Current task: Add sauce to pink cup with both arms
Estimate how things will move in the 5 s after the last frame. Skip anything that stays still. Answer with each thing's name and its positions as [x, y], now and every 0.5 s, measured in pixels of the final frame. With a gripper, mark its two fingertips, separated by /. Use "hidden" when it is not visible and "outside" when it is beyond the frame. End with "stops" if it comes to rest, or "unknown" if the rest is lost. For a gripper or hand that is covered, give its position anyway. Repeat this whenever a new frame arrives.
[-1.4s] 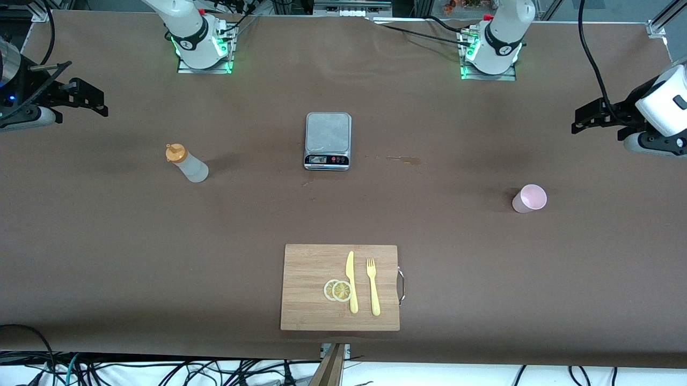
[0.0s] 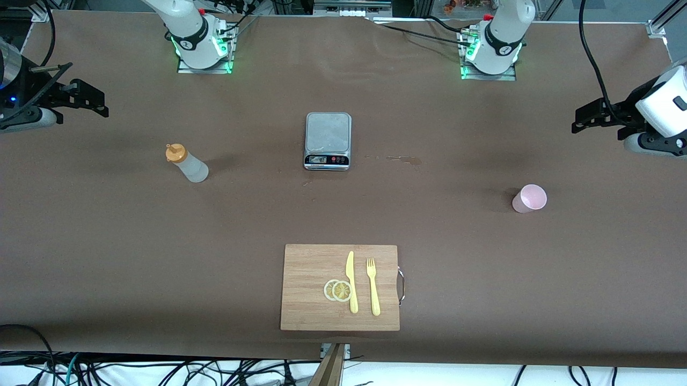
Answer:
pink cup: [529, 198] [529, 198] [529, 198] [529, 198] [529, 198] [529, 198] [529, 198] [529, 198] [519, 194] [461, 178] [404, 162]
robot's left gripper: [574, 129]/[616, 134] [577, 130]/[619, 135] [586, 142]/[626, 145] [571, 178]/[606, 180] [549, 191]/[580, 194] [539, 192]/[569, 197] [533, 193]/[561, 197] [538, 196]/[551, 198] [541, 199]/[542, 199] [489, 200]/[490, 201] [407, 170]/[408, 170]

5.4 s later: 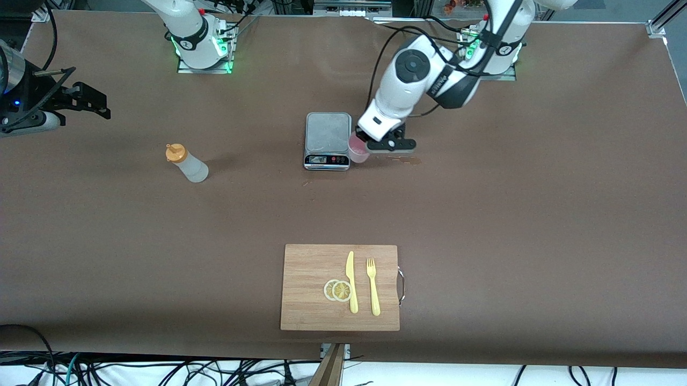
pink cup: [359, 149] [344, 137] [332, 128] stops
robot's left gripper: [371, 145]/[372, 145] [352, 128]/[353, 128] [343, 126]/[344, 126] [336, 127]/[339, 126] [326, 123]/[350, 121] [397, 134]/[433, 132] [524, 151]/[562, 152] [568, 129]/[608, 132] [559, 117]/[601, 122] [555, 110]/[597, 115] [555, 117]/[597, 123]
robot's right gripper: [65, 121]/[107, 116] [66, 122]/[108, 117] [71, 126]/[112, 120] [75, 133]/[115, 126] [73, 136]/[112, 125] [67, 146]/[102, 125] [89, 163]/[110, 134] [122, 176]/[127, 144] [160, 179]/[155, 149] [187, 174]/[182, 147] [192, 169]/[187, 143]

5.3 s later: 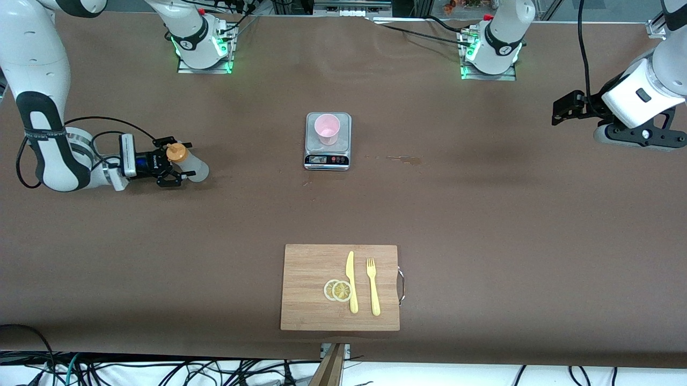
sauce bottle with orange cap: [188, 164] [191, 166] [189, 174] [206, 164] [234, 149] [257, 130] [277, 110] [280, 102] [284, 101] [262, 107] [224, 116]
robot's right gripper: [195, 171]/[192, 146] [206, 167]/[204, 154] [207, 176]/[206, 168] [221, 168]/[220, 161] [245, 153]/[245, 146] [270, 134]/[272, 127] [281, 121]/[283, 114] [281, 112]/[283, 106] [283, 111]/[285, 105] [272, 117]/[274, 111] [234, 123]/[234, 115]

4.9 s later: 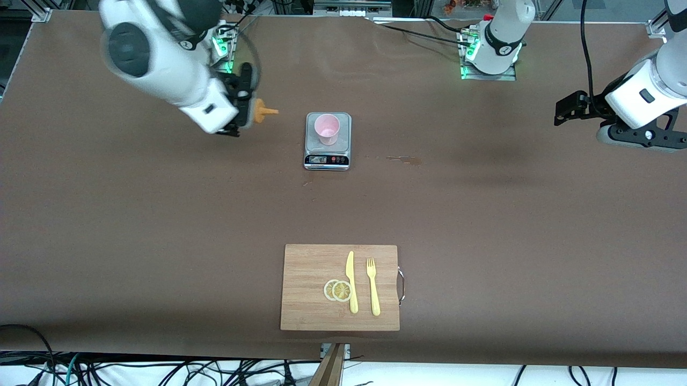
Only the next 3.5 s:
sauce bottle with orange cap: [232, 112] [193, 135] [166, 152] [173, 155] [180, 158] stops
robot's right gripper: [244, 119]/[245, 111] [209, 143]/[208, 135] [186, 156]/[184, 149] [188, 154]/[186, 148] [201, 154]/[198, 147] [189, 170]/[180, 146] [124, 173]/[114, 143] [67, 153]/[73, 115]

